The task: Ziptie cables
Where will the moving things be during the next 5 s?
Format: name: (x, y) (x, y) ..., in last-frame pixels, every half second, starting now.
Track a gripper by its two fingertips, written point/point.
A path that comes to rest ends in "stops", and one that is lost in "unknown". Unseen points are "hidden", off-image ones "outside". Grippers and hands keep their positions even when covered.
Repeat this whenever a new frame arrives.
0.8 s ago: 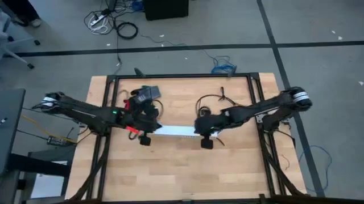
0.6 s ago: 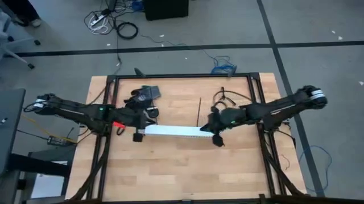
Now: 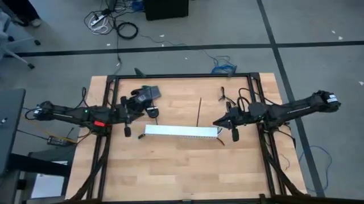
left gripper: (144, 114)/(144, 113) (138, 111)/(138, 110) (140, 109)/(140, 108) (141, 118)/(141, 117) (142, 126)/(142, 125) stops
right gripper: (213, 124)/(213, 122) (217, 114)/(217, 113) (217, 113)/(217, 112) (218, 113)/(218, 112) stops

